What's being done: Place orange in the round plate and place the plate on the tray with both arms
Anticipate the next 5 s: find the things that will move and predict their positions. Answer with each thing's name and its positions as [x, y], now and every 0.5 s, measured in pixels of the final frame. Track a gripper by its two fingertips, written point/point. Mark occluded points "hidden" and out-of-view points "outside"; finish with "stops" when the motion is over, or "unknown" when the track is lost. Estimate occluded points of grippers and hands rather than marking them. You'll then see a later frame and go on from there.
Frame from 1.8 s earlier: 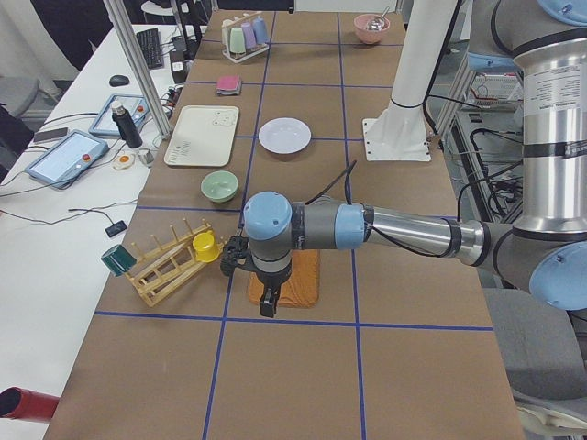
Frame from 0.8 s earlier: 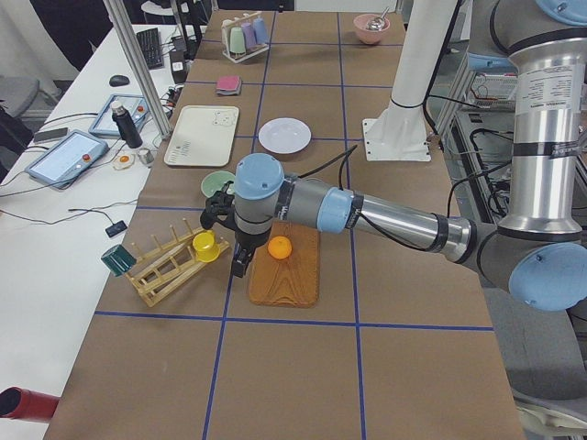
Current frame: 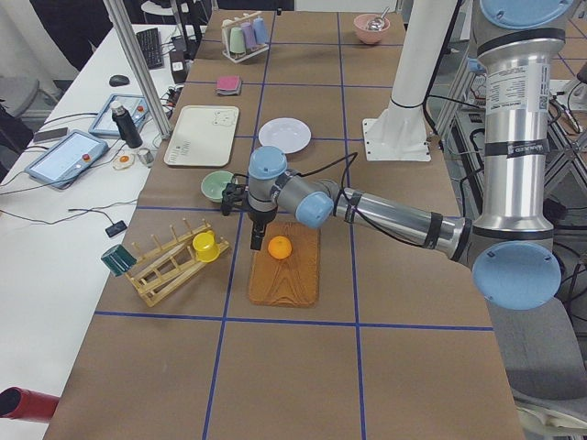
orange: [280, 247] [280, 247] [280, 247] [280, 247] [280, 247] [279, 231] [276, 195] [274, 159] [277, 148] [282, 139] [284, 133]
robot's left gripper: [256, 249]/[262, 224] [263, 245]/[267, 222] [267, 250]/[271, 227] [273, 253]/[277, 231] [276, 263]/[281, 241] [278, 260]/[283, 241] [275, 229]/[280, 211] [275, 169]/[275, 154] [277, 135]/[275, 124] [282, 141]/[280, 130] [286, 145]/[285, 132]

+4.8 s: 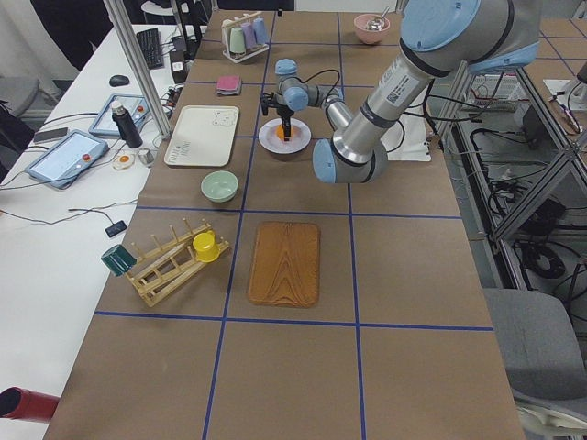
orange: [284, 133] [284, 134] [284, 135] [284, 135] [284, 135] [284, 135] [284, 135] [283, 135] [280, 134] [277, 134] [261, 129]
white round plate: [284, 136] [284, 136] [284, 136] [284, 136] [284, 136] [284, 136] [284, 136] [283, 135] [281, 135] [278, 135] [265, 127]
robot's left gripper: [286, 143]/[285, 131] [285, 142]/[284, 127] [272, 154]/[275, 138] [238, 213]/[250, 194] [219, 300]/[237, 271] [227, 328]/[244, 296] stops
robot's right gripper: [280, 16]/[279, 8] [280, 17]/[279, 9] [279, 23]/[279, 17] [281, 48]/[285, 45] [297, 79]/[302, 79] [307, 109]/[313, 110] [304, 120]/[310, 120] [296, 124]/[302, 124] [293, 126]/[297, 127] [288, 123]/[290, 123] [280, 113]/[280, 113]

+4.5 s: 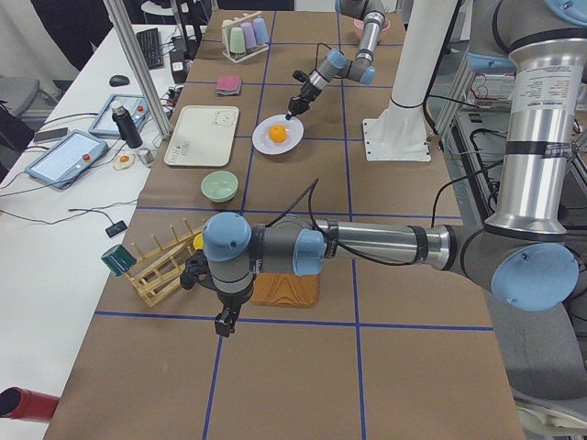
orange: [277, 134] [260, 129] [243, 126] [227, 129] [212, 131] [200, 133] stops
white round plate: [278, 135] [264, 127] [250, 122] [235, 125] [220, 128] [208, 130] stops
robot's left gripper: [231, 330]/[247, 298] [231, 330]/[247, 297] [233, 326]/[247, 293] [233, 324]/[247, 291] [232, 323]/[246, 290] [236, 327]/[249, 293] [243, 329]/[254, 295] [253, 320]/[260, 286] [262, 314]/[267, 280] [269, 314]/[274, 280] [282, 323]/[285, 288]
robot's right gripper: [288, 122]/[290, 123] [279, 112]/[280, 112] [258, 104]/[259, 105] [225, 105]/[225, 106] [217, 112]/[218, 113] [225, 112]/[233, 117] [233, 98]/[244, 94] [239, 53]/[242, 43] [261, 14]/[258, 4] [286, 4]/outside [289, 4]/outside

